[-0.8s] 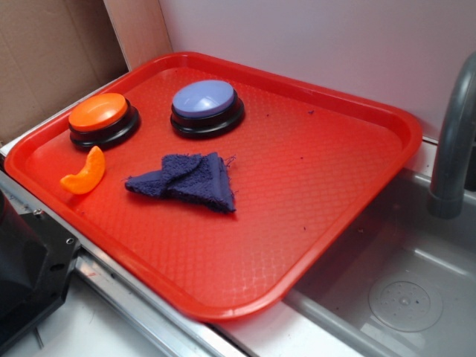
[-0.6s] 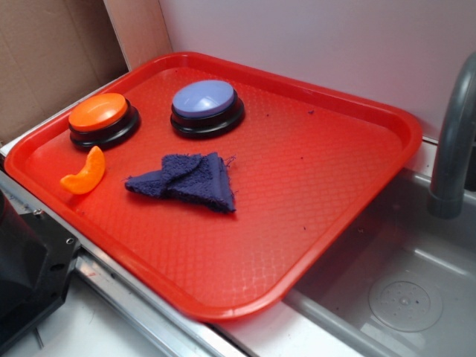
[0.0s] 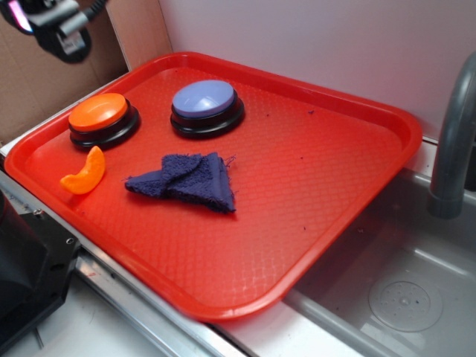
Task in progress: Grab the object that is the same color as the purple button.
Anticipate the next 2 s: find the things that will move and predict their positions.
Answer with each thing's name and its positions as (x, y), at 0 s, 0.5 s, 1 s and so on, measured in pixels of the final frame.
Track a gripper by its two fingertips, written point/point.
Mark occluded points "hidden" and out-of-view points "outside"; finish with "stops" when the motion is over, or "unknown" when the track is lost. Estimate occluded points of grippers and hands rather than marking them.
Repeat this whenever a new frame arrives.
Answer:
purple cloth: (189, 181) (189, 181) (189, 181) (195, 173) (196, 171)
robot's right gripper: (47, 34)/(81, 53) (134, 100)/(147, 132) (167, 150)/(175, 182) (180, 170)/(182, 198) (177, 177)/(180, 194)

